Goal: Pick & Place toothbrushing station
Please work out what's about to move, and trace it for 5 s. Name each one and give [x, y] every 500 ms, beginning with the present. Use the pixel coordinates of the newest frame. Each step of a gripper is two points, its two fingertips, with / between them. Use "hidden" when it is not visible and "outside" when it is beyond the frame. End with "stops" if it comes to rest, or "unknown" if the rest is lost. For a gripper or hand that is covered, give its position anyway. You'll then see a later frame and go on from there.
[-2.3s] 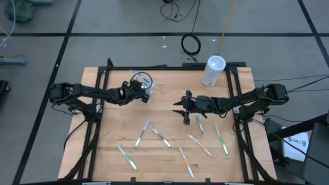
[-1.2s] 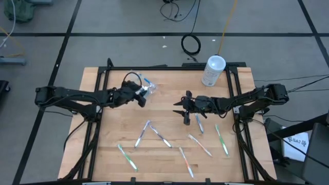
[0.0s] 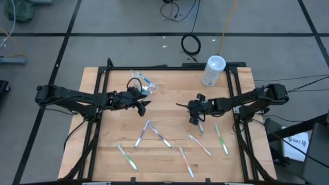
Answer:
blue and white toothbrush: [198, 121] [198, 121] [198, 121] [190, 118] [182, 115] [174, 111] [170, 107] stops
robot's left gripper: [148, 96]/[151, 101] [148, 96]/[151, 101] [147, 96]/[151, 101] [147, 96]/[151, 101] [147, 96]/[151, 101] [149, 95]/[153, 100] [153, 103]/[155, 109] [165, 101]/[166, 107] [166, 101]/[168, 108] [166, 100]/[168, 107] [167, 102]/[167, 105]
robot's right gripper: [188, 111]/[189, 107] [193, 111]/[196, 107] [194, 113]/[196, 110] [195, 114]/[196, 112] [183, 115]/[183, 115] [171, 108]/[171, 108] [167, 102]/[167, 102] stops

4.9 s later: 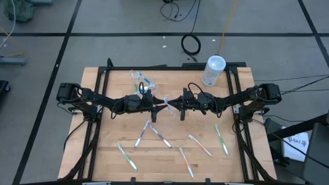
blue and white toothbrush: [169, 106] [169, 106] [168, 104] [165, 97] [162, 90] [157, 85] [150, 81] [145, 80] [143, 81] stops
robot's left gripper: [166, 102]/[167, 105] [167, 103]/[167, 104] [166, 104]/[167, 104] [164, 96]/[164, 96] [160, 87]/[160, 87] [154, 82]/[155, 82] [150, 76]/[150, 76] [147, 77]/[148, 77] [149, 80]/[150, 80] stops

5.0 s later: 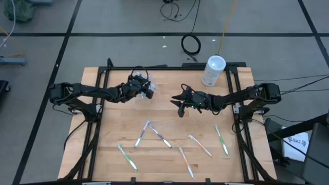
robot's left gripper: [149, 80]/[151, 82] [148, 79]/[152, 82] [152, 79]/[156, 83] [156, 90]/[159, 95] [158, 95]/[161, 100] [152, 107]/[155, 112] [150, 114]/[153, 119] [149, 122]/[151, 127] [147, 125]/[150, 130] [146, 122]/[149, 127] [143, 124]/[147, 128]

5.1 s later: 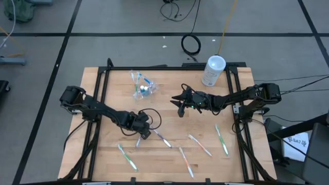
purple and white toothbrush: [142, 133] [142, 133] [142, 133] [141, 131] [141, 127] [139, 113] [133, 96] [132, 86] [132, 81] stops
robot's left gripper: [143, 123]/[147, 128] [143, 122]/[146, 126] [144, 123]/[146, 125] [145, 123]/[145, 123] [146, 121]/[146, 121] [145, 109]/[145, 109] [137, 91]/[137, 91] [131, 80]/[131, 80] [131, 75]/[131, 75] stops

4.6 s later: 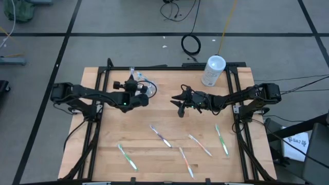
robot's left gripper: [132, 75]/[132, 75] [131, 76]/[131, 76] [131, 79]/[131, 79] [132, 80]/[132, 80] [132, 81]/[133, 81] [133, 83]/[135, 83] [134, 84]/[138, 85] [137, 83]/[141, 85] [136, 81]/[140, 83] [133, 85]/[137, 89] [133, 93]/[137, 96]
robot's right gripper: [170, 101]/[171, 98] [170, 101]/[171, 98] [170, 101]/[171, 98] [170, 101]/[171, 98] [170, 101]/[171, 98] [170, 101]/[171, 98] [171, 101]/[172, 98] [175, 101]/[176, 98] [179, 100]/[181, 97] [183, 101]/[185, 98] [192, 101]/[193, 97]

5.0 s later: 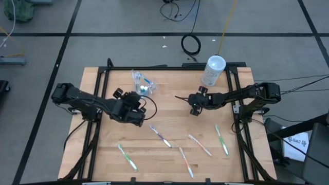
small teal toothpaste tube: hidden hidden [206, 103] [206, 103] [206, 104] [207, 105] [204, 105] [201, 106] [193, 105] [183, 106] [182, 109]
robot's left gripper: [133, 93]/[137, 96] [134, 94]/[138, 97] [135, 95]/[139, 98] [135, 95]/[139, 98] [135, 95]/[139, 98] [135, 95]/[139, 98] [135, 95]/[139, 98] [135, 95]/[139, 98] [135, 95]/[139, 98] [140, 94]/[144, 98] [161, 110]/[162, 115]
robot's right gripper: [192, 101]/[193, 98] [196, 99]/[198, 96] [197, 102]/[199, 97] [198, 102]/[200, 96] [202, 106]/[205, 101] [202, 106]/[203, 103] [200, 106]/[201, 104] [195, 104]/[196, 102] [184, 104]/[185, 102] [177, 105]/[176, 102] [177, 107]/[176, 104]

